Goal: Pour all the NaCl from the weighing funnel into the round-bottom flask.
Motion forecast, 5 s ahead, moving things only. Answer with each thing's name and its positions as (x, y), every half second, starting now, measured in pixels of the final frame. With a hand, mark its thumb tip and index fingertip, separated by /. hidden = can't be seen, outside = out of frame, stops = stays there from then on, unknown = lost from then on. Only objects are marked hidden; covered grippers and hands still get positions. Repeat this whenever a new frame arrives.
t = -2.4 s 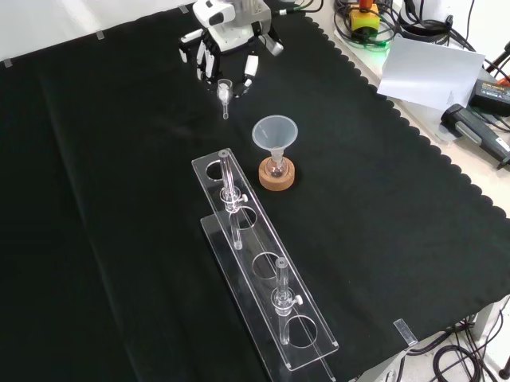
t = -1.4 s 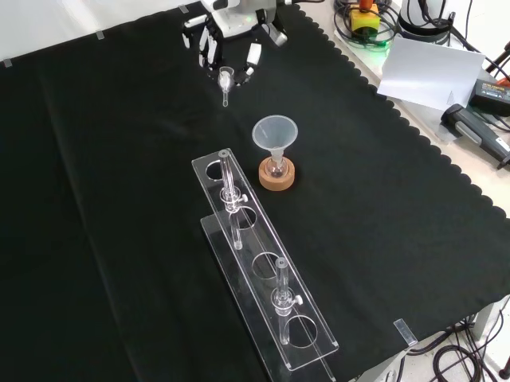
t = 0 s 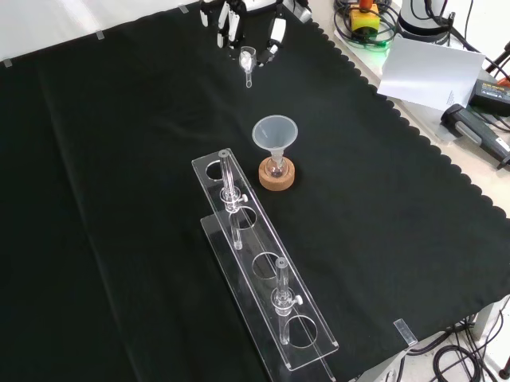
glass weighing funnel: (248, 64) (253, 69) (258, 74) (263, 79) (267, 84) (267, 86) (265, 88) (264, 91) (262, 90) (260, 89) (259, 87)
five-fingered robot hand: (260, 64)/(235, 57) (265, 69)/(240, 63) (269, 73)/(245, 68) (274, 78)/(249, 73) (278, 82)/(253, 79) (278, 84)/(253, 81) (276, 84)/(250, 83) (275, 87)/(250, 88) (273, 86)/(248, 87) (271, 85)/(245, 85) (270, 82)/(245, 83)

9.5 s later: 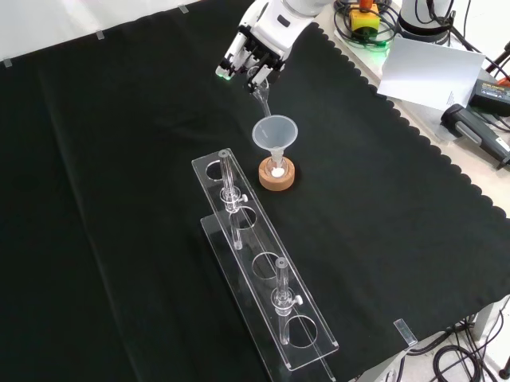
glass weighing funnel: (260, 90) (259, 92) (260, 95) (258, 94) (255, 93) (255, 90) (266, 85) (261, 83) (253, 80) (238, 71) (226, 63)
five-fingered robot hand: (270, 81)/(249, 91) (269, 82)/(249, 92) (267, 86)/(252, 97) (265, 86)/(252, 99) (262, 85)/(250, 98) (263, 82)/(250, 95) (273, 76)/(260, 87) (269, 72)/(254, 83) (262, 68)/(243, 79) (249, 64)/(224, 66) (238, 60)/(210, 55)

